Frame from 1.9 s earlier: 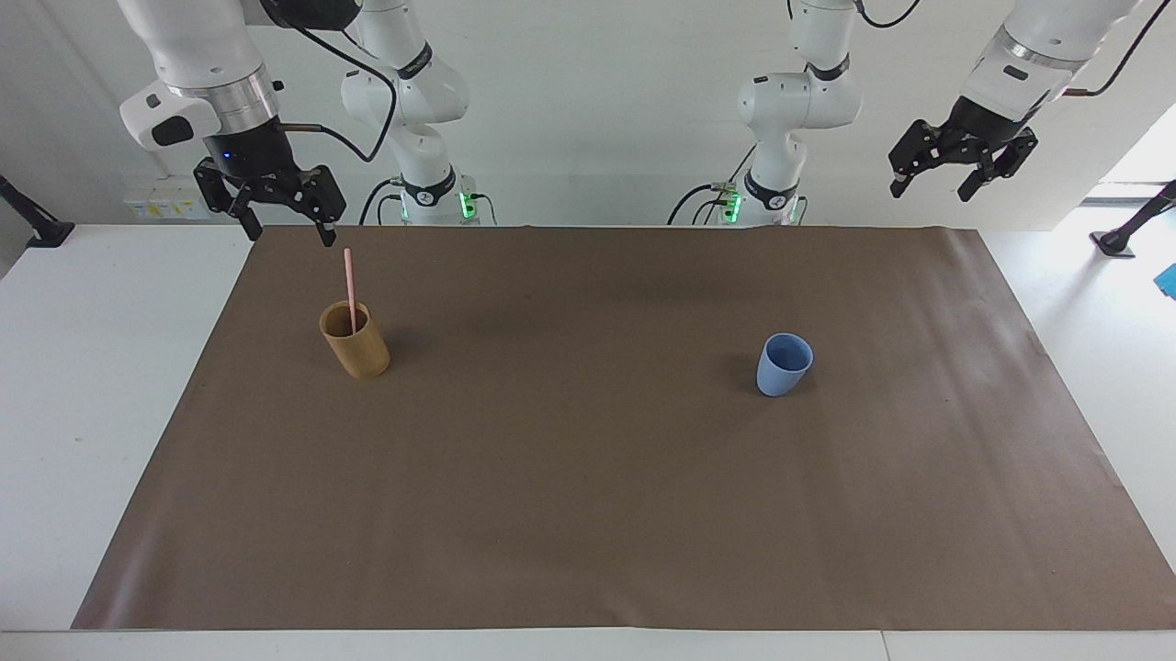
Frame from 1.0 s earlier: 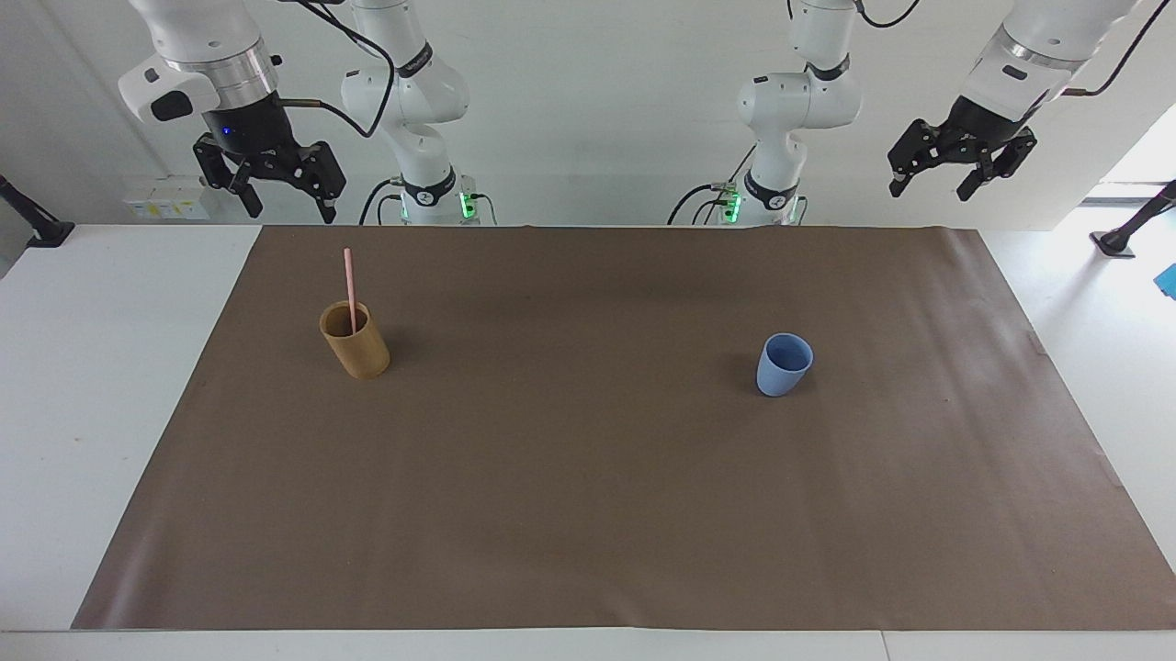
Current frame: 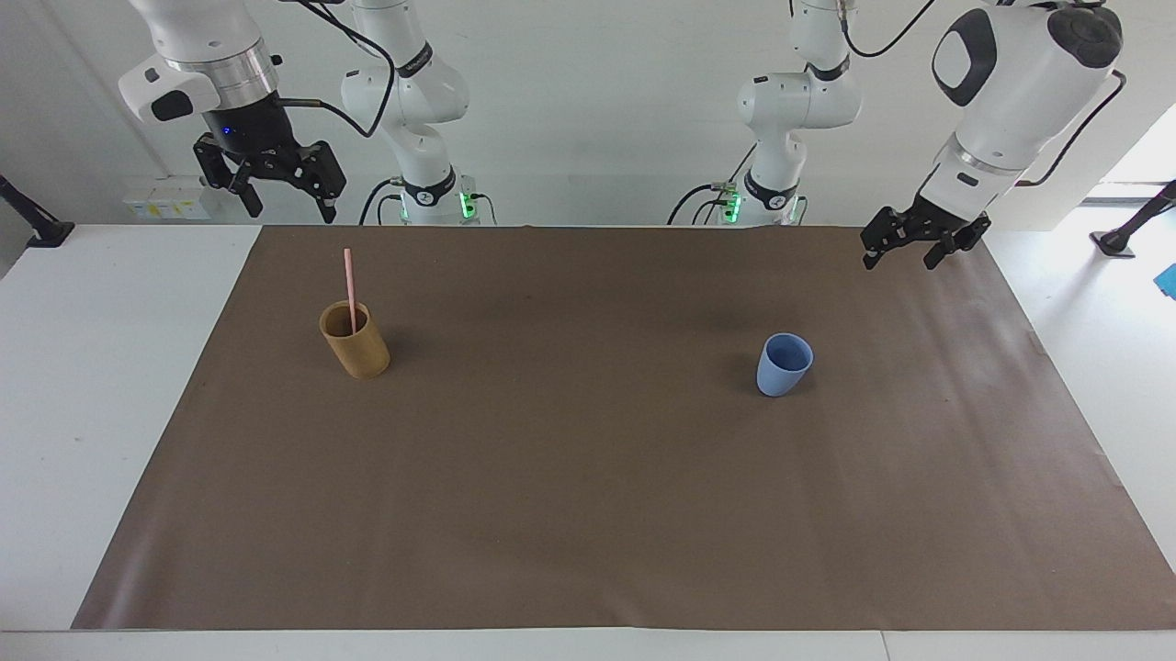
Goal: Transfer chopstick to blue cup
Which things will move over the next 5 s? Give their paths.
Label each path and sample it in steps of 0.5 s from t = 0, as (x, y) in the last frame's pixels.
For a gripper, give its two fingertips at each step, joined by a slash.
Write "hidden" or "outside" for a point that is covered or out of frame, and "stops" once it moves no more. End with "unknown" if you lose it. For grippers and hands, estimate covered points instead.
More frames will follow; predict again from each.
blue cup: (783, 364) (783, 364) (783, 364) (783, 364) (779, 365) (733, 359) (633, 339) (595, 334) (590, 344) stops
left gripper: (255, 215)/(329, 222) (255, 215)/(329, 222) (254, 215)/(327, 220) (255, 215)/(329, 220) (256, 215)/(329, 220) (259, 214)/(331, 219) (261, 229)/(331, 234) (278, 259)/(341, 261) (307, 271)/(358, 269) (335, 269)/(356, 267) (345, 268)/(353, 268)
right gripper: (867, 266)/(928, 268) (829, 327)/(884, 325) (795, 360)/(848, 362) (786, 362)/(821, 364) (795, 361)/(803, 363) (751, 352)/(758, 353) (650, 330)/(658, 332) (612, 325)/(619, 327) (599, 336)/(617, 338) (610, 332)/(659, 330) (748, 322)/(808, 313)

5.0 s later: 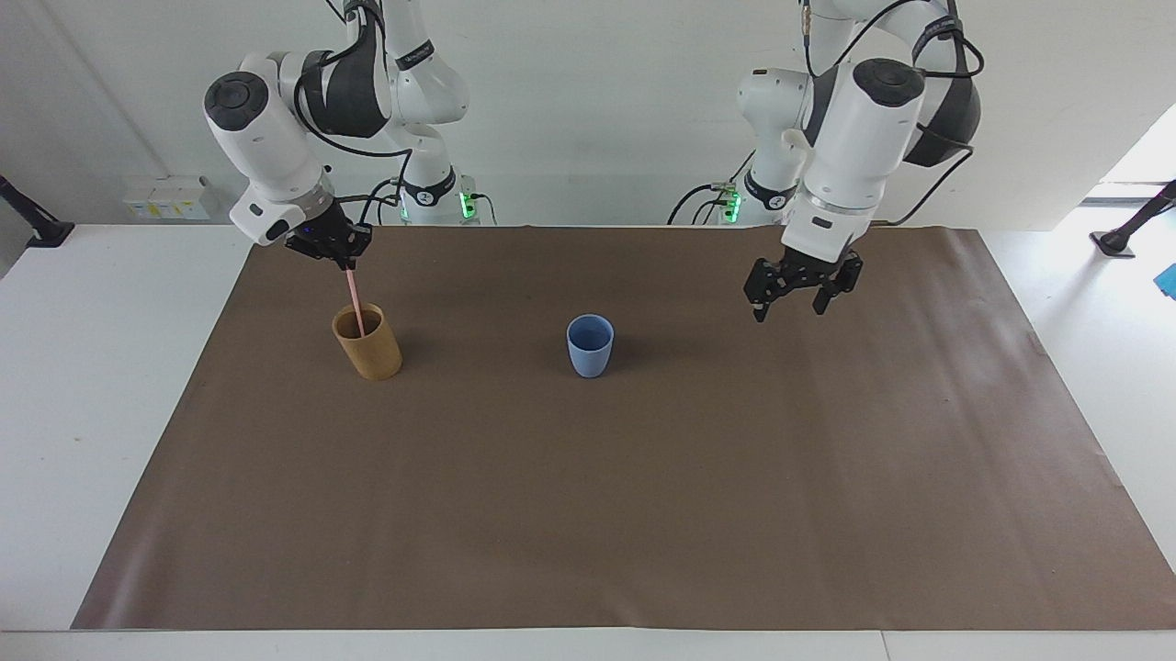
pink chopstick: (356, 310) (339, 274) (391, 240) (506, 236) (574, 245) (593, 282) (590, 307) (599, 314) stops
left gripper: (346, 268)/(353, 268) (323, 219)/(332, 219) (375, 178)/(384, 178) (499, 175)/(506, 175) (570, 190)/(577, 188) (593, 232)/(600, 230) (591, 259)/(599, 257) (596, 278)/(603, 270) (543, 279)/(564, 268) (425, 250)/(482, 251) (343, 221)/(413, 228)
right gripper: (759, 321)/(820, 312) (853, 316)/(912, 314) (891, 254)/(958, 258) (896, 231)/(964, 237) (893, 223)/(961, 228) stops

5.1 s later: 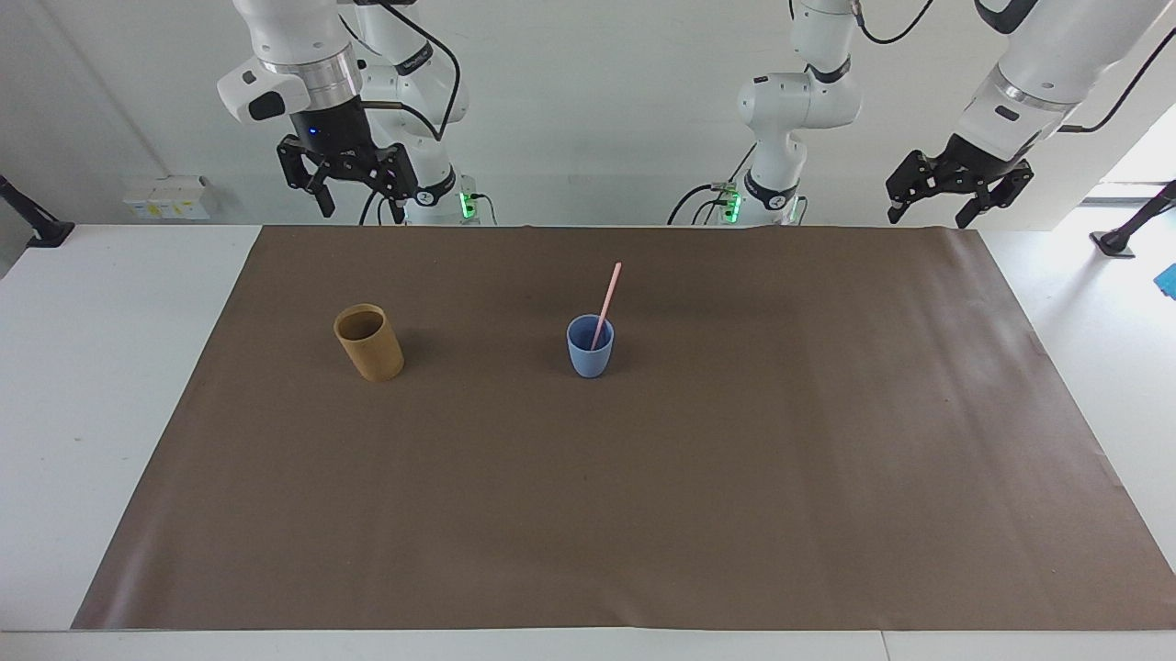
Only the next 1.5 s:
left gripper: (329, 215)/(399, 222) (306, 213)/(378, 220) (296, 229)/(369, 235) (296, 226)/(368, 233)

